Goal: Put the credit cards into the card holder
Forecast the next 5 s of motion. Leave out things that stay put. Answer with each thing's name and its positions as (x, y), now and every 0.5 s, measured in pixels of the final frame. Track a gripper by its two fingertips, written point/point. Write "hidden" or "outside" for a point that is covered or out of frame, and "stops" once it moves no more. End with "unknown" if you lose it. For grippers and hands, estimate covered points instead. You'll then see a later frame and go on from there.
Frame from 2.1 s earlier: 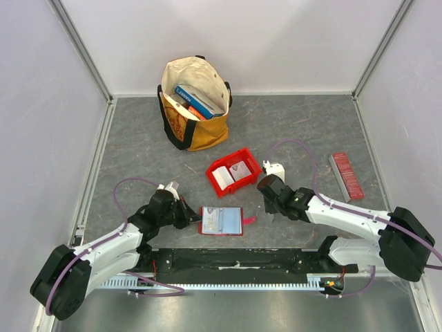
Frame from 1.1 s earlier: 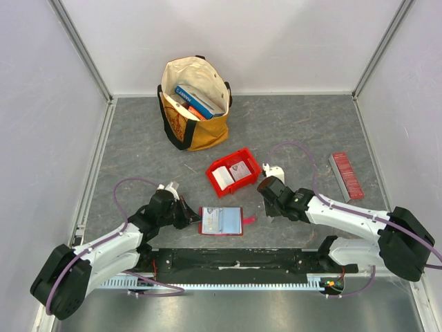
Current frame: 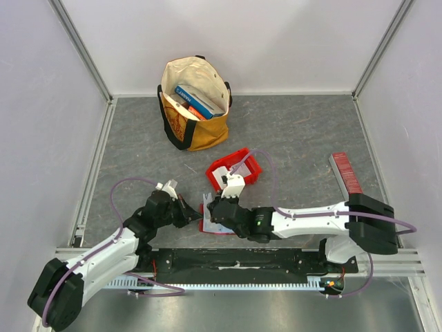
silver credit card: (208, 206) (206, 202) (207, 201) (207, 200) (206, 200) (205, 200) (204, 201) hidden hidden hidden (220, 219)
robot's right gripper: (209, 204)/(209, 204) (206, 201)/(206, 201) (210, 203)/(210, 203) (209, 200)/(209, 200) (207, 201)/(207, 201) (206, 199)/(206, 199) (207, 201)/(207, 201) (204, 208)/(204, 208) (205, 214)/(205, 214) (231, 218)/(231, 218) (225, 217)/(225, 217)

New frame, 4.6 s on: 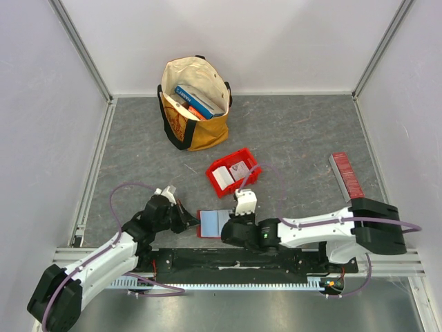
robot's right gripper: (232, 222)/(232, 222) (221, 217)/(221, 217) (223, 221)/(223, 221) (224, 220)/(224, 220) (225, 220)/(225, 220) (223, 221)/(223, 221) (220, 221)/(220, 221) (216, 222)/(216, 222) (214, 221)/(222, 223) (212, 222)/(223, 222) (207, 224)/(218, 223)

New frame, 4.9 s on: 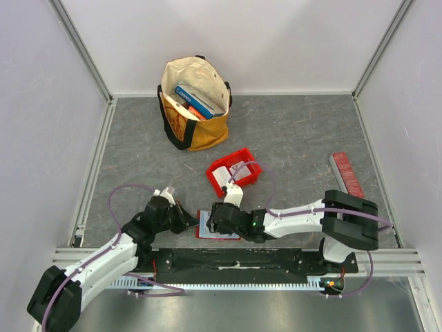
silver credit card: (217, 224) (216, 224) (227, 225) (230, 222) stops
robot's right gripper: (208, 223)/(219, 222) (205, 225)/(214, 224) (206, 216)/(220, 213) (223, 165)/(239, 164) (220, 171)/(236, 169) (221, 169)/(237, 167) (219, 173)/(235, 171) (216, 176)/(231, 174) (218, 175)/(230, 174) (220, 174)/(229, 173) (222, 172)/(227, 171)

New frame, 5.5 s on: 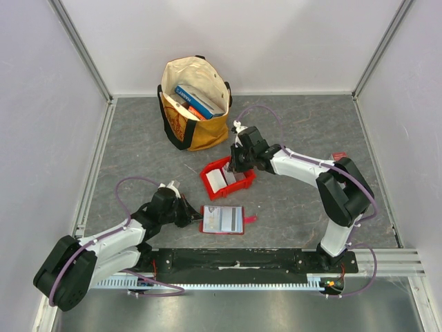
silver credit card: (229, 173) (244, 162) (266, 190) (270, 204) (264, 205) (229, 209) (212, 206) (208, 203) hidden hidden hidden
robot's right gripper: (229, 170)/(229, 170) (239, 154)/(239, 154) (267, 181)/(267, 181) (268, 198)/(270, 198) (269, 199)/(269, 199) (228, 205)/(228, 205) (210, 202)/(210, 202) (206, 199)/(206, 199) (213, 200)/(213, 200) (219, 199)/(219, 199) (231, 200)/(231, 200)

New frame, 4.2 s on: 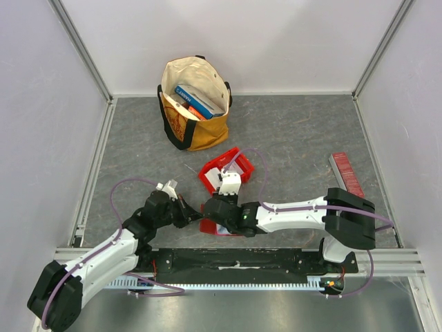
silver credit card: hidden hidden hidden hidden hidden (218, 219) (209, 216) (224, 215) (225, 220) (221, 221) (220, 223)
robot's right gripper: (216, 201)/(216, 201) (227, 197)/(227, 197) (227, 208)/(227, 208) (233, 209)/(233, 209) (234, 213)/(234, 213) (218, 213)/(218, 213) (203, 209)/(203, 209) (224, 212)/(224, 212) (224, 216)/(224, 216) (219, 217)/(219, 217) (216, 219)/(216, 219)

